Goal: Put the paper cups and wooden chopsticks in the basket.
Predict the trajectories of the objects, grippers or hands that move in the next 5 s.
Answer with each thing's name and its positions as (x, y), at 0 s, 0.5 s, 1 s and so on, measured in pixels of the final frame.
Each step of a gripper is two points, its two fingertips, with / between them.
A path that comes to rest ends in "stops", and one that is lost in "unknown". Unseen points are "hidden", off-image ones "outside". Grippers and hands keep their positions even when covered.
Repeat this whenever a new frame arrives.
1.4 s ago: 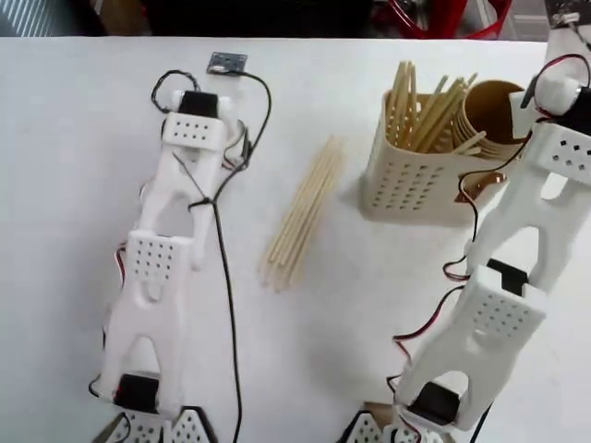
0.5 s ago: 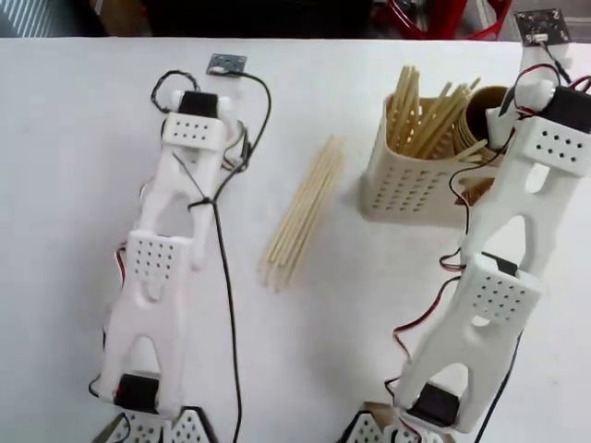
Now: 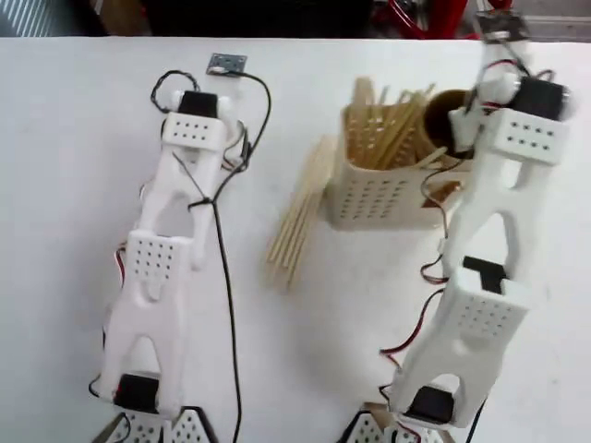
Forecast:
beige plastic basket: (400, 170) (387, 174) (375, 178) (365, 180) (369, 177) (372, 173) stops
stack of brown paper cups: (453, 129) (438, 133) (423, 138) (411, 140) (413, 136) (415, 132) stops
single wooden chopstick: hidden hidden hidden (471, 128) (471, 128) (471, 128) (474, 131) (476, 137) (484, 146) (487, 149) (484, 152)
wooden chopsticks: (301, 214) (294, 213) (288, 213) (283, 212) stops
wooden chopsticks: (295, 203) (287, 201) (280, 199) (274, 198) stops
wooden chopsticks: (308, 219) (301, 219) (293, 219) (286, 220) stops
right gripper: (463, 147)/(488, 153) (447, 152)/(473, 157) (432, 157)/(459, 161) (427, 160)/(454, 164) (462, 155)/(489, 163) (498, 150)/(524, 162) (489, 151)/(518, 152) (474, 154)/(502, 145) (493, 172)/(512, 161) (495, 176)/(510, 166) (484, 174)/(497, 165)

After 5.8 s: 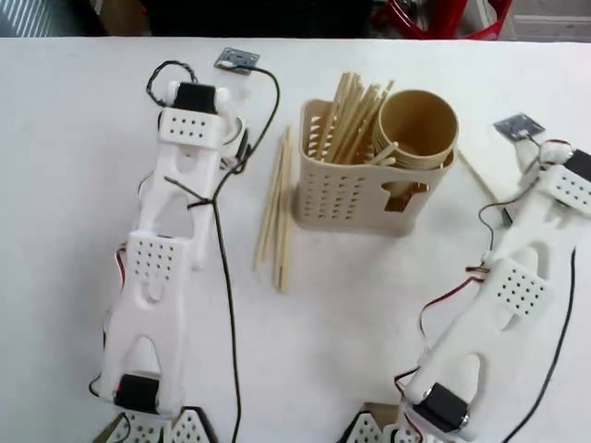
beige plastic basket: (373, 172) (373, 172) (373, 172) (373, 172) (373, 172) (373, 172) (373, 172) (373, 172) (373, 172) (378, 171) (392, 170)
stack of brown paper cups: (416, 130) (416, 130) (416, 130) (416, 130) (416, 130) (416, 130) (416, 130) (416, 130) (416, 130) (420, 131) (434, 132)
single wooden chopstick: (482, 183) (523, 191) (520, 184) (507, 180) hidden (454, 51) (378, 49) (346, 78) (345, 123) (350, 124) (365, 123)
left gripper: (217, 154)/(231, 159) (218, 156)/(232, 161) (224, 163)/(237, 167) (224, 163)/(238, 168) (224, 163)/(238, 168) (222, 163)/(236, 167) (219, 161)/(233, 166) stops
right gripper: (505, 219)/(513, 212) (542, 240)/(552, 233) (524, 219)/(542, 208) (511, 201)/(520, 197) outside (443, 70)/(456, 70) (371, 61)/(382, 61) (346, 72)/(371, 70) (387, 88)/(442, 83) (447, 110)/(503, 107) (457, 128)/(503, 127)

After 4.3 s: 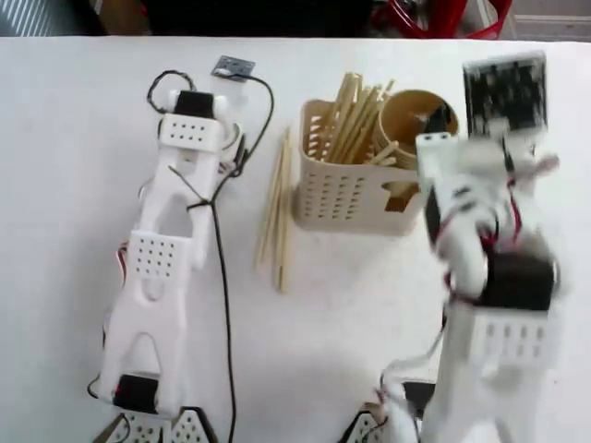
beige plastic basket: (373, 172) (387, 171) (401, 170) (415, 169) stops
stack of brown paper cups: (416, 130) (430, 132) (444, 133) (458, 135) (459, 137) (465, 140) stops
single wooden chopstick: (345, 125) (360, 123) (375, 122) (390, 120) (395, 120) (400, 121) stops
left gripper: (215, 159)/(229, 163) (215, 159)/(229, 163) (215, 159)/(229, 163) (215, 159)/(229, 163) (211, 151)/(226, 156) (206, 138)/(221, 143) (219, 169)/(237, 175) (253, 183)/(274, 190) (274, 193)/(296, 200) (278, 196)/(288, 199) (276, 188)/(285, 192)
right gripper: (443, 104)/(503, 100) (454, 122)/(503, 120) (464, 139)/(503, 141) (475, 157)/(502, 162) (461, 157)/(496, 160) (457, 183)/(482, 182) (420, 271)/(434, 267) (423, 289)/(436, 285) (425, 299)/(438, 295) stops

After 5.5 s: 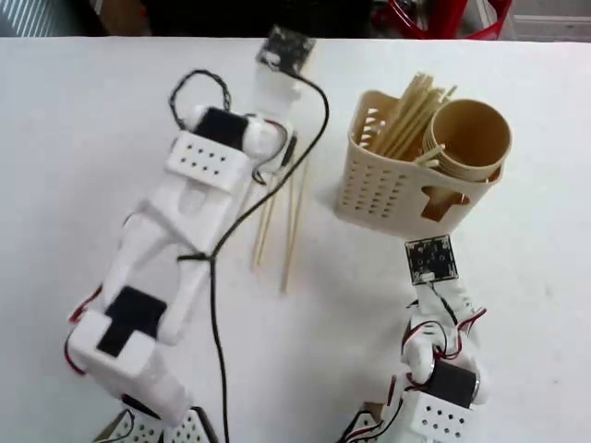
wooden chopsticks: (283, 129) (348, 96) (382, 81) (414, 71) (443, 62) (419, 66) (395, 71) (380, 74) hidden hidden hidden
left gripper: (276, 132)/(285, 136) (330, 110)/(340, 119) (362, 93)/(373, 105) (400, 73)/(411, 85) (437, 55)/(446, 66) (413, 62)/(422, 71) (389, 69)/(398, 77) (371, 72)/(384, 80) (361, 69)/(385, 81) (364, 68)/(392, 84) (386, 74)/(411, 91)

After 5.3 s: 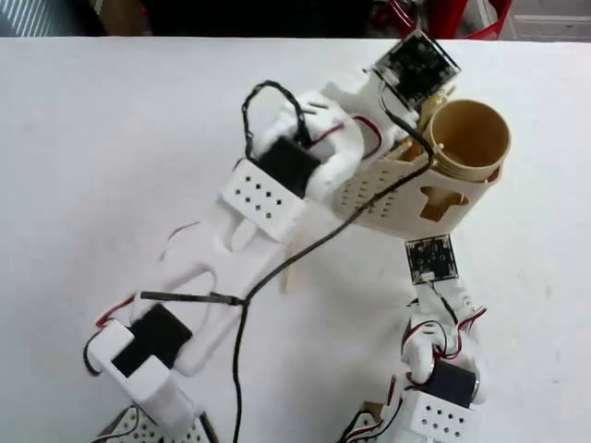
wooden chopsticks: hidden (272, 199) (272, 199) (272, 199) (272, 199) (273, 199) (272, 197) (269, 193) (268, 191) (273, 118) (324, 91)
left gripper: (399, 77)/(422, 95) (307, 106)/(329, 118) (264, 177)/(285, 186) (267, 189)/(288, 197) (268, 184)/(289, 192) (269, 185)/(288, 194) (266, 194)/(280, 202) (262, 195)/(272, 200) (260, 194)/(269, 200) (259, 135)/(269, 140) (290, 132)/(301, 142)

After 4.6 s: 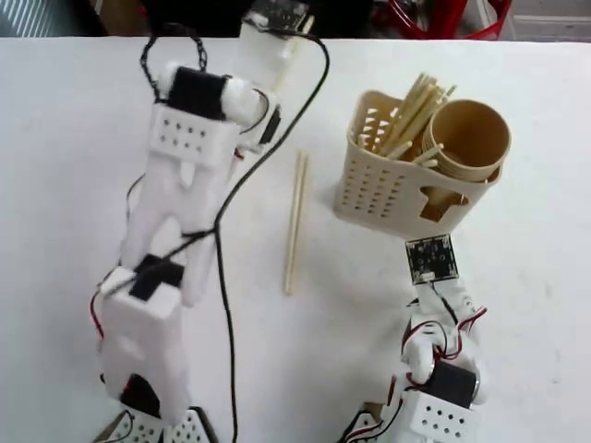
wooden chopsticks: (274, 94) (337, 90) (420, 57) (452, 60) (435, 61) (412, 56) (427, 76) (434, 77) (450, 69) hidden hidden
left gripper: (259, 115)/(269, 120) (297, 137)/(309, 148) (421, 42)/(434, 54) (440, 60)/(450, 71) (422, 66)/(432, 75) (407, 52)/(419, 62) (410, 79)/(424, 96) (414, 84)/(428, 102) (446, 61)/(458, 78) (438, 55)/(450, 70) (418, 52)/(432, 64)

